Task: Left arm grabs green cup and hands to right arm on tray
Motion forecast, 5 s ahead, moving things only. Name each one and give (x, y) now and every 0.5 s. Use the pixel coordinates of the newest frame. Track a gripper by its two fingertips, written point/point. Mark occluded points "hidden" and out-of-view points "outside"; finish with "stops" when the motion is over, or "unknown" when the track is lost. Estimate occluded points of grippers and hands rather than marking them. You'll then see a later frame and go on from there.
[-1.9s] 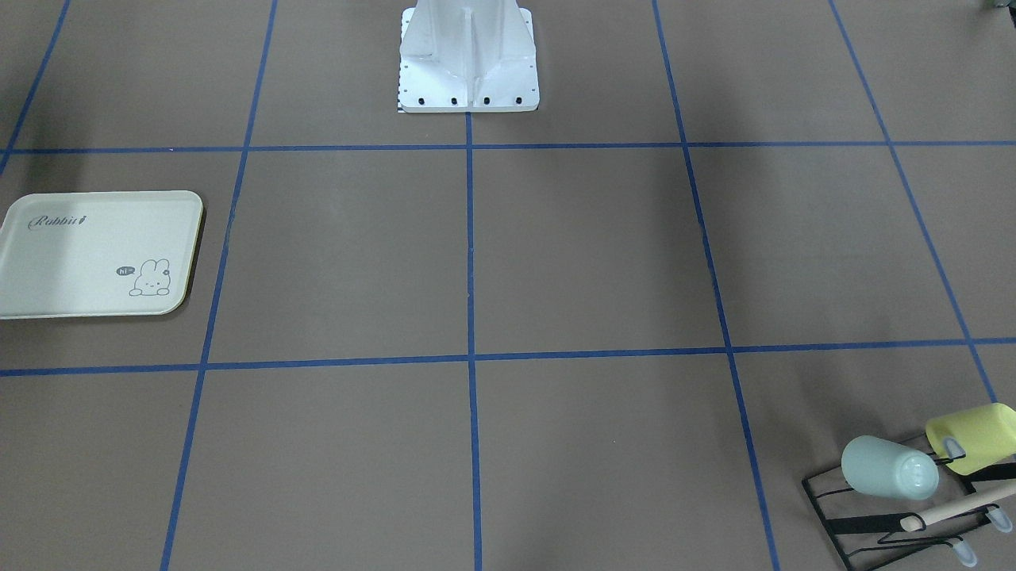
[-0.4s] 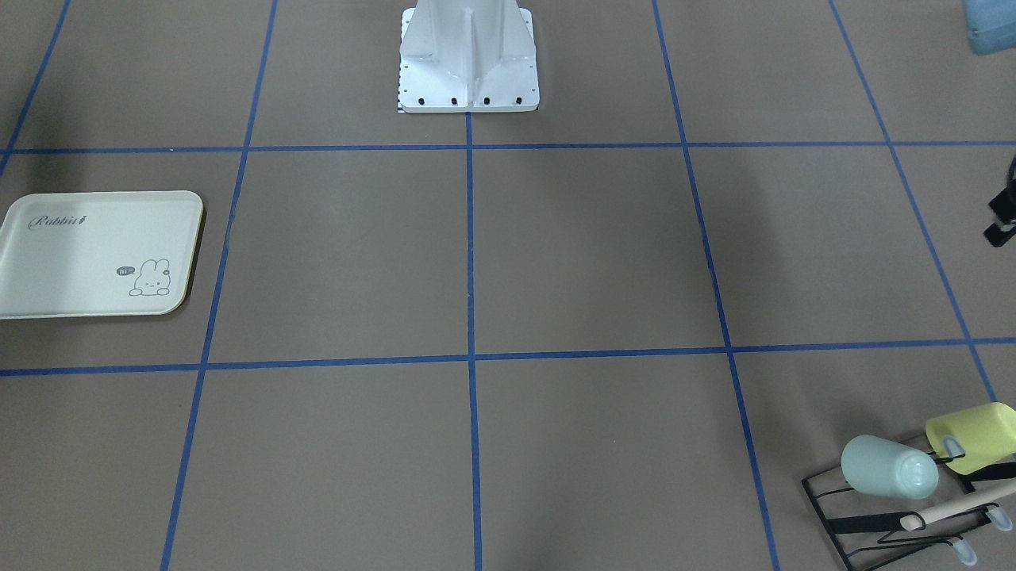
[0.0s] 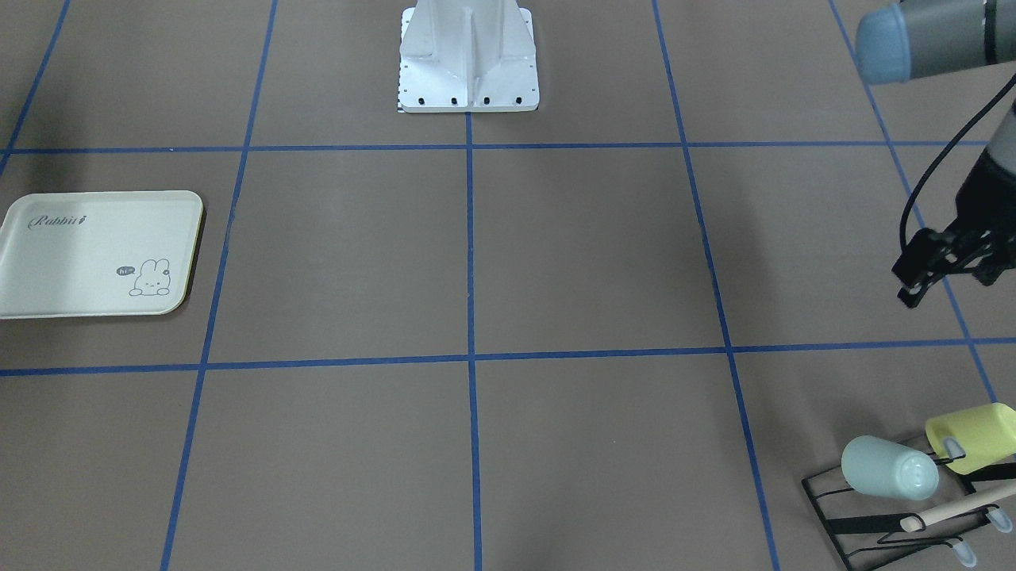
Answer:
pale green cup: (889, 468) (889, 468) (889, 468) (889, 468) (889, 468) (889, 469) (889, 470) (890, 471) (895, 469) (908, 469) (921, 468)
robot's left gripper: (963, 305)/(896, 326) (935, 424)/(873, 451) (940, 451)/(880, 479) (940, 458)/(882, 485) (936, 463)/(881, 487) (926, 461)/(873, 484) (920, 460)/(872, 480) (935, 462)/(888, 483) (940, 464)/(892, 485) (936, 464)/(890, 486) (947, 470)/(907, 489)

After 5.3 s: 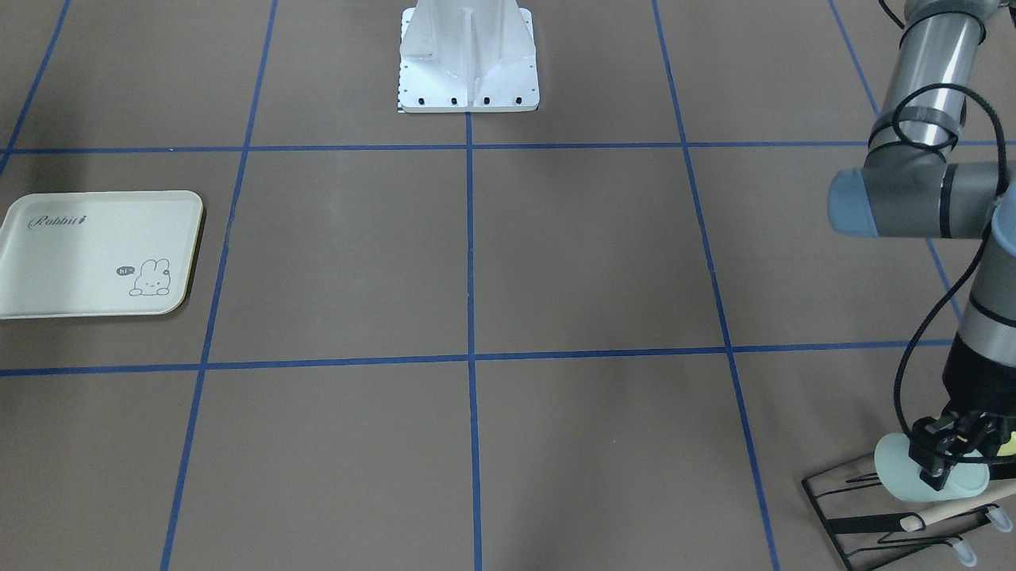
pale green cup: (929, 468) (924, 404) (920, 340) (863, 281) (730, 229) (598, 176) (526, 148) (507, 139) (487, 130) (460, 110) (427, 84)
robot's left gripper: (978, 461)/(935, 482) outside outside (886, 257)/(885, 272) (689, 215)/(686, 223) (590, 166)/(603, 159) (548, 161)/(567, 158) (518, 149)/(534, 148) (509, 142)/(524, 141) (476, 120)/(484, 121) (450, 99)/(454, 99)
robot's right gripper: outside outside outside outside (73, 300)/(52, 313) (164, 222)/(151, 254) (252, 122)/(239, 178) (337, 19)/(323, 99) outside/(344, 77) (359, 0)/(348, 80) (365, 7)/(354, 82)

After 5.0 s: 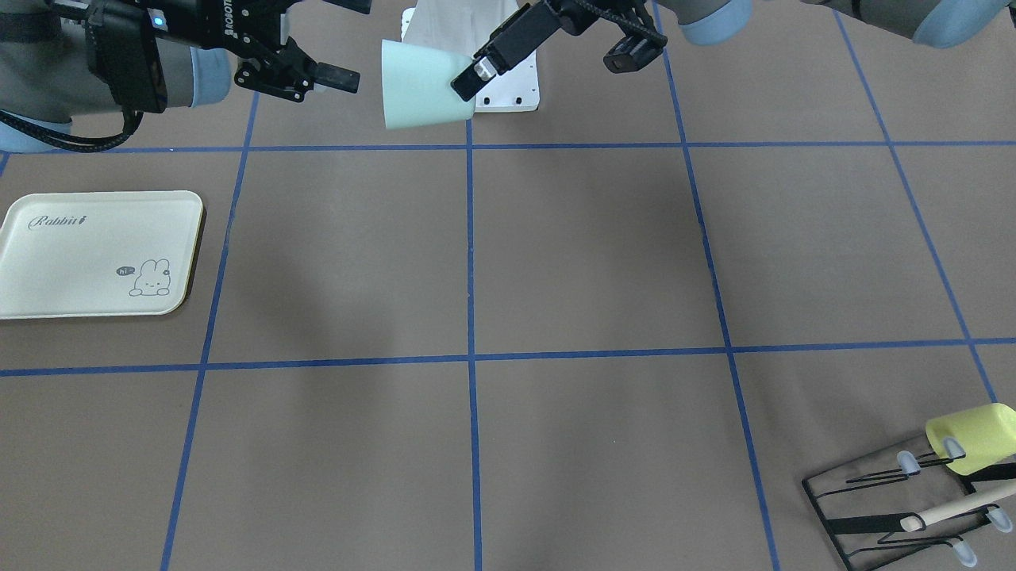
pale green cup: (426, 82) (421, 78) (417, 74) (412, 70) (410, 70) (407, 70) (411, 81) (388, 118) (352, 165) (254, 255) (122, 320)
robot's left gripper: (449, 99)/(453, 99) (439, 89)/(441, 90) (436, 83)/(438, 83) (436, 84)/(438, 84) (433, 81)/(434, 80) (431, 80)/(433, 80) (432, 79)/(433, 79) (438, 73)/(439, 67) (443, 78)/(441, 73) (474, 115)/(444, 94) (559, 166)/(507, 150)
robot's right gripper: (366, 8)/(354, 82) (376, 17)/(365, 84) (386, 19)/(375, 84) (389, 21)/(378, 81) (393, 29)/(384, 77) (395, 38)/(388, 73) (394, 51)/(391, 62) (390, 57)/(389, 61) (361, 99)/(360, 102) (222, 252)/(221, 254) (35, 315)/(33, 317)

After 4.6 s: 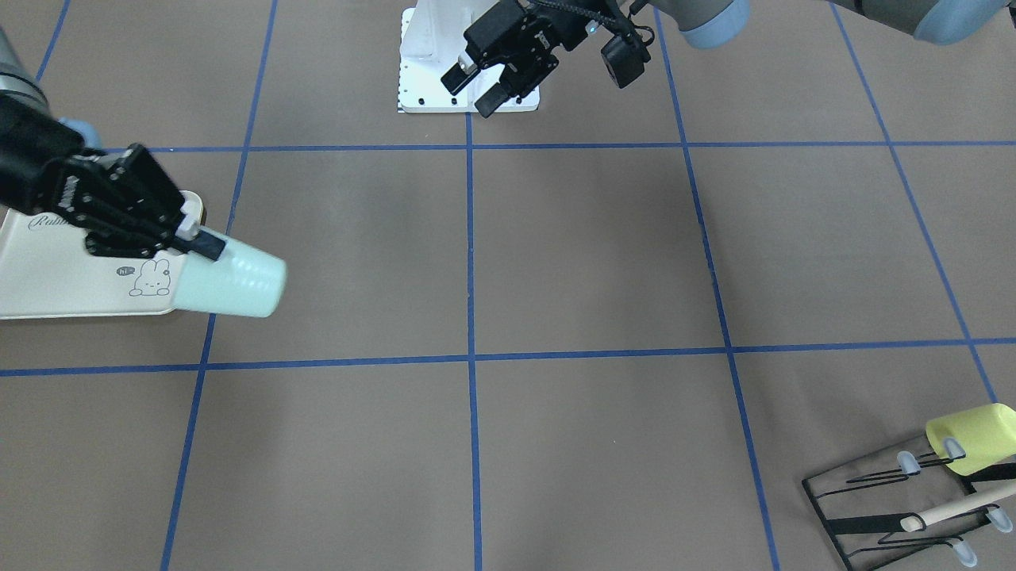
pale green cup: (229, 276) (96, 330) (0, 370) hidden hidden (32, 228) (53, 230) (70, 230) (74, 226) stops
robot's left gripper: (485, 126)/(450, 104) (585, 173)/(529, 159) (701, 174)/(635, 170) (803, 170)/(734, 169) (849, 168)/(779, 168) (851, 170)/(781, 170) (851, 170)/(782, 171) (851, 171)/(782, 172) (861, 169)/(791, 170) (995, 166)/(916, 164) outside
robot's right gripper: (183, 273)/(181, 275) (15, 324)/(13, 326) outside outside (14, 236)/(10, 237) (55, 230)/(53, 231) (72, 228)/(70, 229) (85, 225)/(59, 235) (27, 213)/outside outside outside

